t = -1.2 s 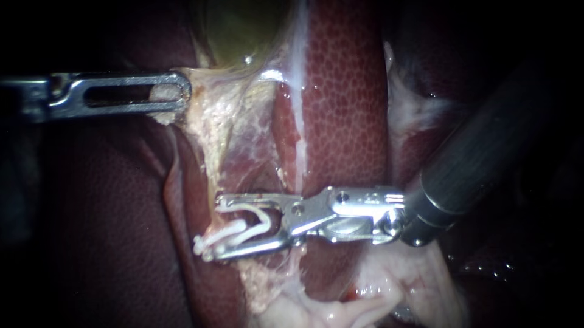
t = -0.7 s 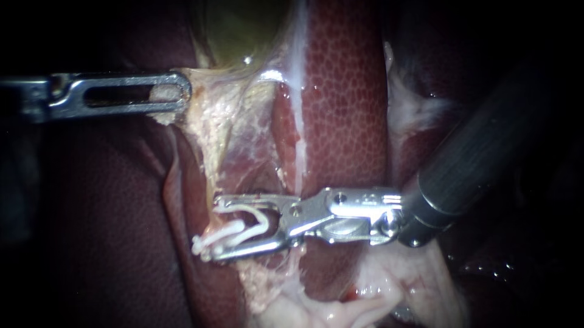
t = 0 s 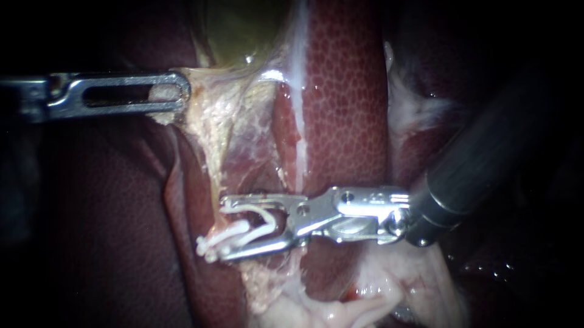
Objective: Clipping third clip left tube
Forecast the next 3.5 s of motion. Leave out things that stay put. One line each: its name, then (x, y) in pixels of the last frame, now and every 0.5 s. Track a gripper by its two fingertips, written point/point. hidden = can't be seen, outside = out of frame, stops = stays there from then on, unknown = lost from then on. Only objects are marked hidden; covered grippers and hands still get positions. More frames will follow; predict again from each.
white surgical clip: (244, 230) (259, 213) (247, 210) (225, 215) (217, 214) (214, 210) stops
right gripper: (220, 201)/(207, 259) (232, 187)/(228, 241) (221, 183)/(218, 239) (195, 192)/(196, 246) (186, 192)/(189, 244) (182, 189)/(186, 240) (180, 206)/(180, 218) (179, 206)/(180, 218)

